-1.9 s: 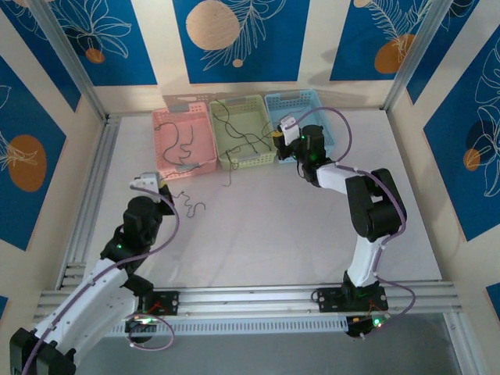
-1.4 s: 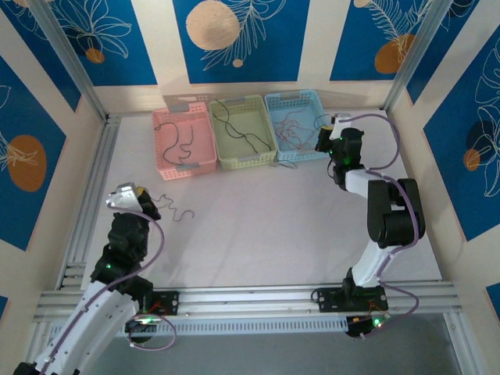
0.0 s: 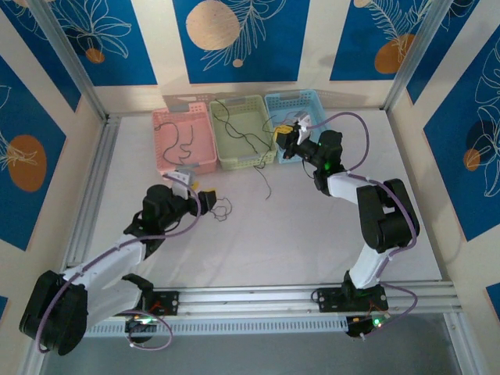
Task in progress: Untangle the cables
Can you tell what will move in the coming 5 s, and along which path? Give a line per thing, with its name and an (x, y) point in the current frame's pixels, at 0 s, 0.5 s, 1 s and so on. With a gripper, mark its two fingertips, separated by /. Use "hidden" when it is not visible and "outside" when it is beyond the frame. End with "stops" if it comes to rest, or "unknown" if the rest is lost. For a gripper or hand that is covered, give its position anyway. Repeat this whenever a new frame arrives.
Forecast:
thin black cable: (264, 155) (263, 150) (261, 145) (262, 145) (263, 146) (261, 143) (253, 134) (245, 125) (243, 132) (240, 138) (238, 138)
robot's left gripper: (199, 183)/(215, 189) (239, 182)/(255, 188) (247, 175)/(265, 178) (256, 177)/(258, 177) (240, 183)/(241, 183) (191, 180)/(192, 180) (183, 181)/(183, 181) (225, 133)/(225, 133) (239, 123)/(240, 123) (226, 129)/(241, 131) (190, 162)/(207, 165)
robot's right gripper: (275, 129)/(275, 129) (269, 126)/(270, 125) (268, 126)/(269, 126) (268, 126)/(269, 126) (285, 121)/(285, 121) (329, 127)/(330, 127) (322, 128)/(323, 128) (258, 107)/(259, 107) (238, 106)/(241, 106) (244, 119)/(253, 118) (243, 140)/(249, 135)

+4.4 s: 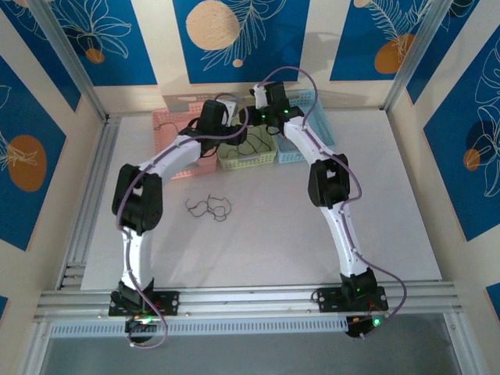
curly black cable: (212, 208) (212, 208) (212, 208) (212, 208) (212, 208) (212, 208) (224, 192) (233, 174) (234, 169) stops
robot's left gripper: (229, 129)/(243, 131) (196, 150)/(212, 153) (175, 186)/(193, 187) (170, 189)/(188, 188) (169, 189)/(188, 188) (170, 189)/(188, 189) (172, 190)/(191, 190) (191, 186)/(207, 189) (215, 157)/(230, 164) (232, 149)/(244, 156) (237, 152)/(238, 153)
robot's right gripper: (241, 116)/(251, 114) (252, 130)/(260, 127) (217, 194)/(218, 187) (223, 197)/(225, 189) (225, 203)/(226, 197) (227, 205)/(228, 202) (233, 188)/(233, 187) (244, 150)/(244, 150) stops

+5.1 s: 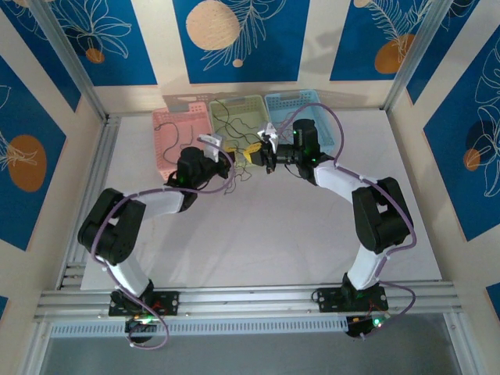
curly black cable: (237, 170) (231, 171) (227, 169) (232, 151) (236, 133) (240, 121) (243, 131) stops
robot's left gripper: (235, 150)/(236, 150) (217, 147)/(217, 147) (215, 153)/(215, 153) (217, 148)/(217, 148) (232, 89)/(232, 89) (221, 103)/(243, 107) (159, 146)/(191, 148) (153, 174)/(182, 177) (149, 169)/(177, 172) (153, 179)/(180, 183) (153, 177)/(180, 180)
robot's right gripper: (244, 153)/(244, 153) (236, 150)/(236, 149) (233, 155)/(240, 140) (232, 153)/(240, 139) (287, 124)/(301, 121) (287, 127)/(301, 125) (292, 132)/(307, 130) (322, 161)/(339, 161) (328, 166)/(344, 166) (328, 173)/(343, 174) (328, 178)/(343, 179)

